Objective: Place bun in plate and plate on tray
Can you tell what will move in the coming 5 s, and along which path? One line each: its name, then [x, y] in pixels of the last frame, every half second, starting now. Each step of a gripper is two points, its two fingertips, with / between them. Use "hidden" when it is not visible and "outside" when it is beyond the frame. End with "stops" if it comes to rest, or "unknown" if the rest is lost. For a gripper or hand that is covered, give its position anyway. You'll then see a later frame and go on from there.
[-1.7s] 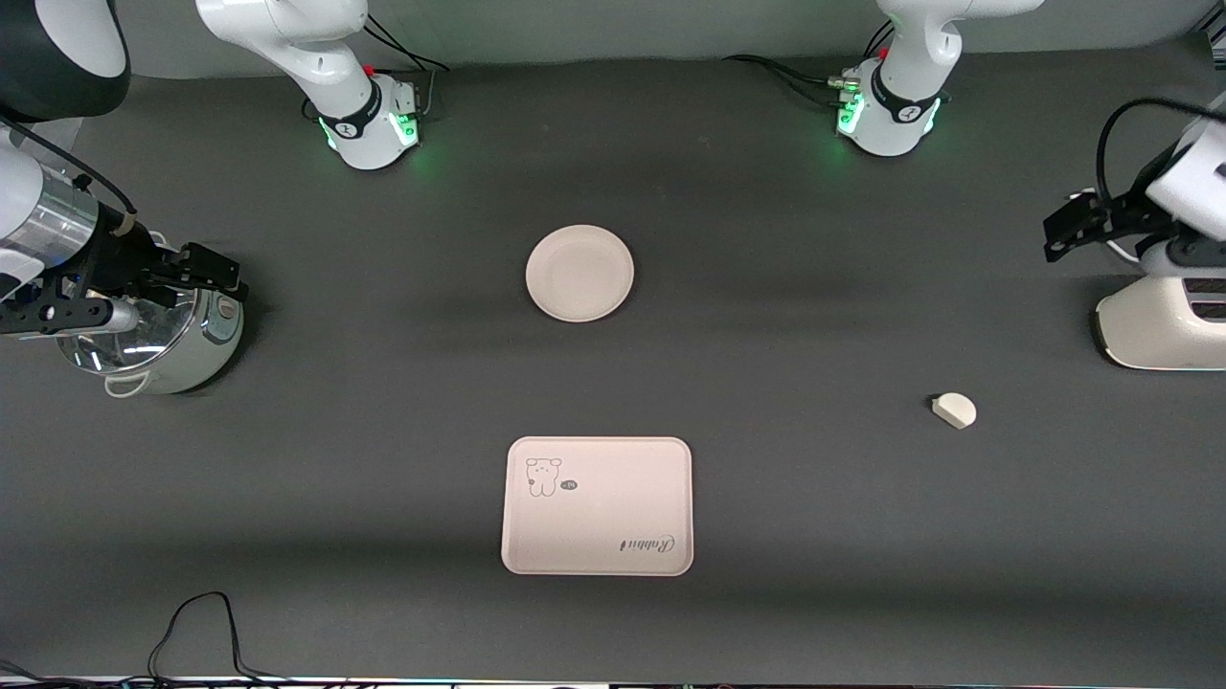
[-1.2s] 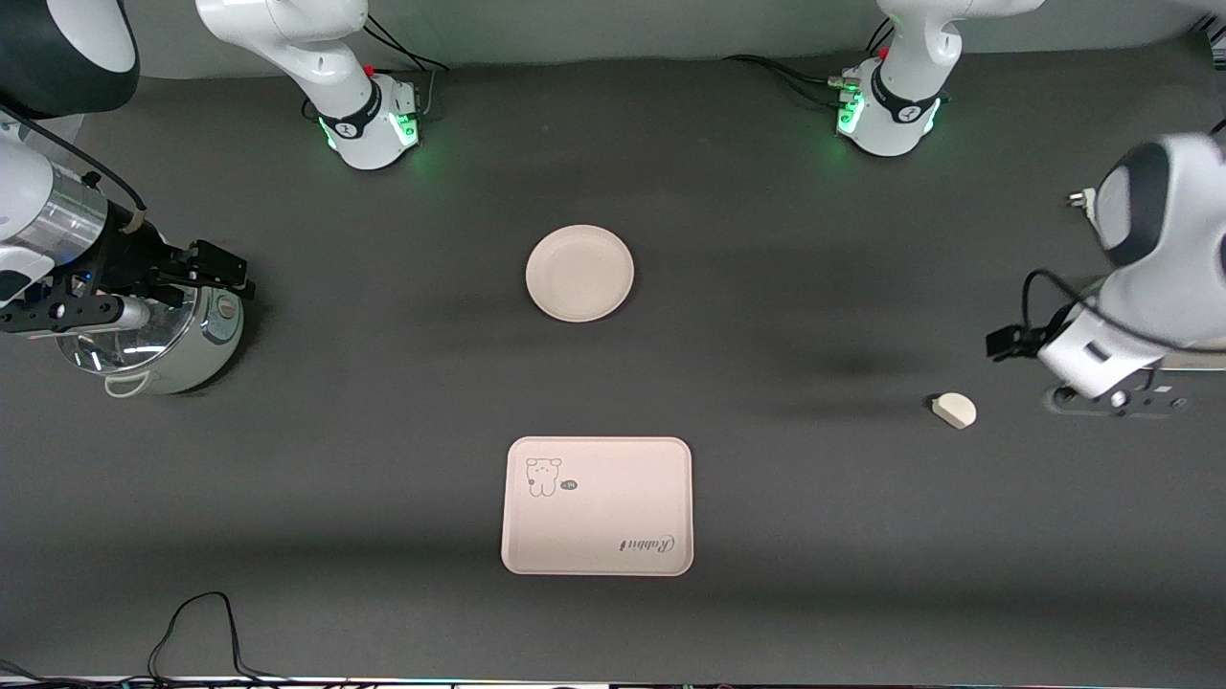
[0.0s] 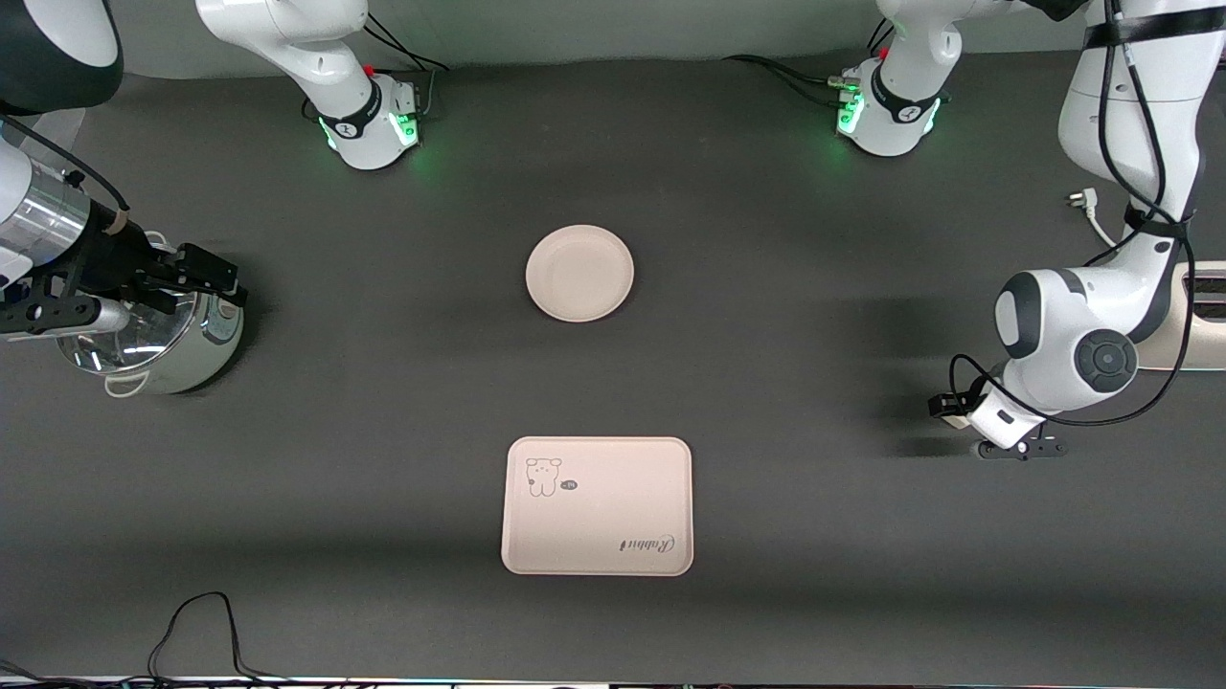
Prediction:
small white bun: [954, 410] [933, 392] hidden hidden hidden hidden hidden hidden hidden [609, 279] [609, 279]
robot's left gripper: [935, 413]/[977, 412] [947, 409]/[953, 409] [823, 330]/[828, 330] [619, 253]/[625, 253] [585, 285]/[605, 279] [568, 289]/[615, 275] [565, 284]/[610, 270] [569, 291]/[615, 276] [697, 342]/[758, 332] [951, 332]/[1034, 327] [1072, 298]/[1164, 300]
robot's right gripper: [177, 307]/[242, 300] [178, 327]/[239, 321] [187, 319]/[249, 313] [190, 334]/[252, 328] [196, 344]/[257, 340] [191, 324]/[253, 320] [187, 318]/[250, 314] [195, 318]/[252, 313] [224, 316]/[279, 317] [327, 333]/[377, 335] [374, 306]/[420, 308]

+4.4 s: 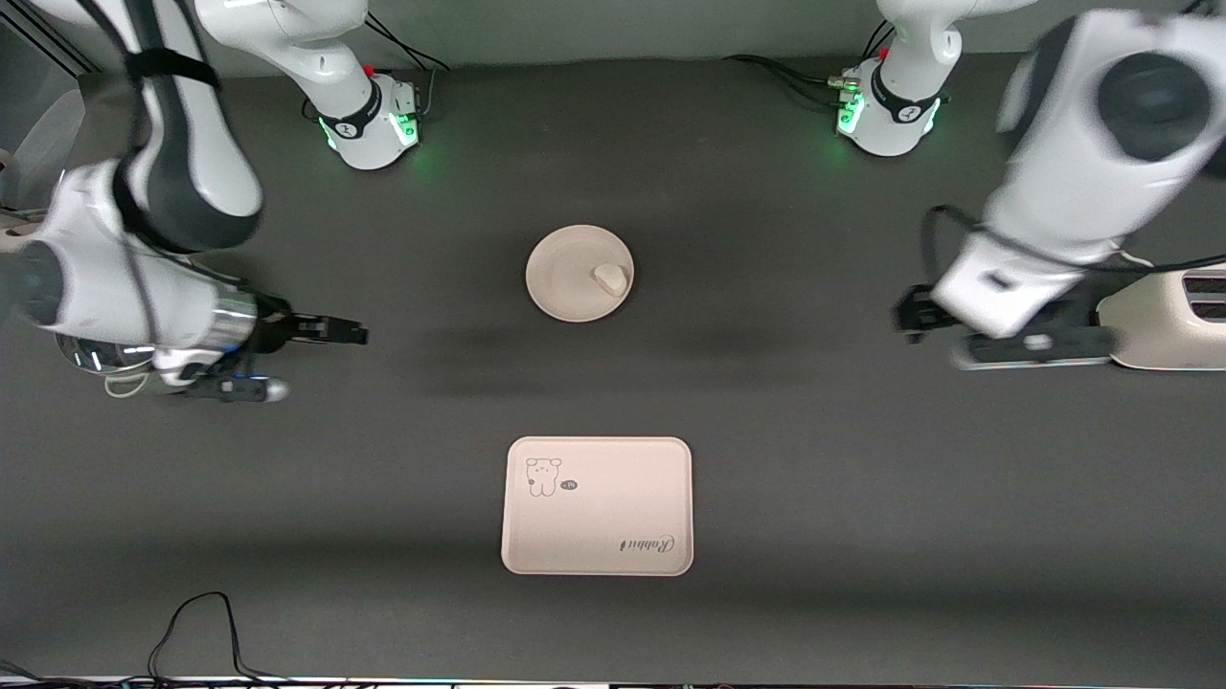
small white bun: [609, 279] [609, 279] [609, 279] [609, 279] [609, 279] [609, 279] [609, 279] [610, 280] [612, 283] [604, 298] [595, 313]
round beige plate: [579, 274] [579, 274] [579, 274] [579, 274] [579, 274] [579, 274] [579, 274] [579, 274] [581, 277] [570, 286] [559, 296]
robot's left gripper: [923, 335]/[1004, 330] [1063, 300]/[1155, 300] [1078, 289]/[1165, 300] [1073, 292]/[1159, 301] [1068, 294]/[1154, 304] [1062, 292]/[1147, 303] [1065, 292]/[1149, 302] [1066, 296]/[1149, 300] [1054, 294]/[1138, 297] [1024, 273]/[1111, 281] [1032, 341]/[1116, 350]
robot's right gripper: [316, 334]/[366, 337] [369, 311]/[415, 314] [410, 278]/[457, 277] [453, 264]/[500, 261] [475, 277]/[520, 278] [495, 265]/[538, 272] [506, 266]/[548, 273] [516, 266]/[550, 274] [535, 268]/[543, 270] [539, 271]/[544, 273] [510, 267]/[512, 268]

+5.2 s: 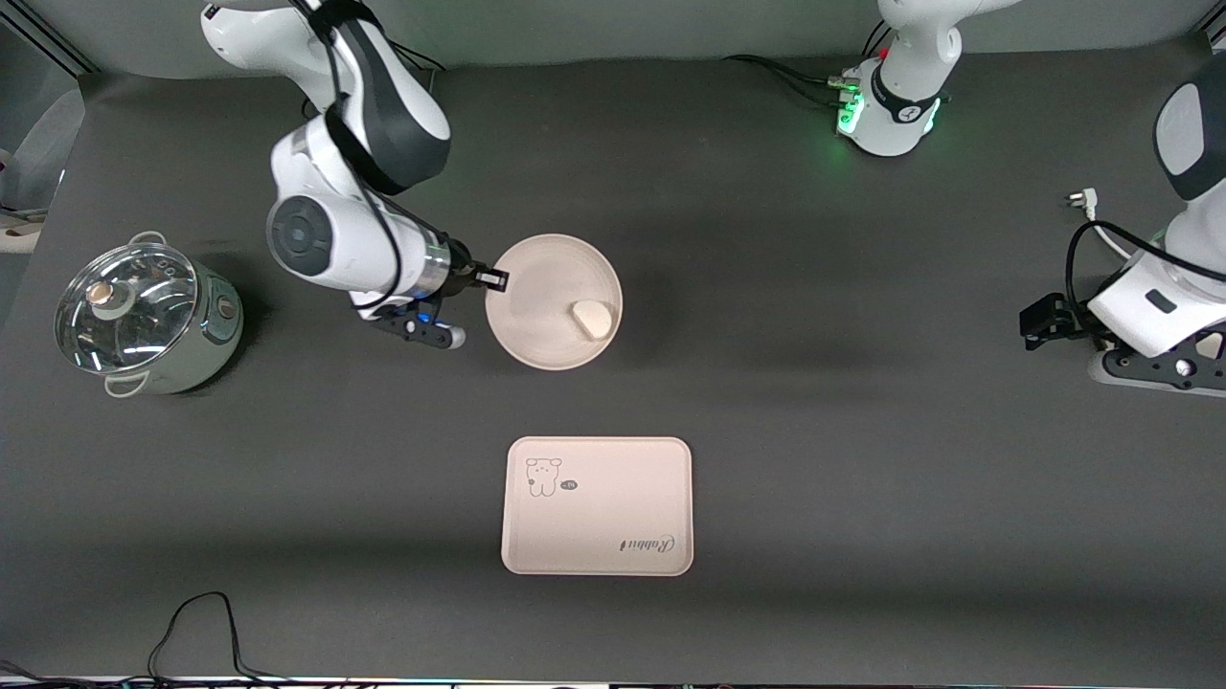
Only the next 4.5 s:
small white bun: [592, 320] [603, 411] [614, 503] [621, 538] stops
round beige plate: [554, 300] [566, 390] [577, 480] [588, 515] stops
robot's left gripper: [1031, 344]/[1115, 353] [1050, 338]/[1137, 345] [1079, 341]/[1168, 345] [1077, 338]/[1166, 343] [1058, 343]/[1146, 350] [1061, 344]/[1150, 350] [1075, 343]/[1165, 348] [1071, 343]/[1161, 349] [1076, 343]/[1166, 348] [1075, 308]/[1167, 314]
robot's right gripper: [496, 277]/[499, 278] [481, 352]/[484, 353] [524, 450]/[526, 452] [540, 478]/[542, 479] [547, 472]/[549, 474] [539, 470]/[562, 486] [442, 440]/[488, 462] [287, 398]/[350, 408] [217, 348]/[284, 358] [180, 328]/[246, 340]

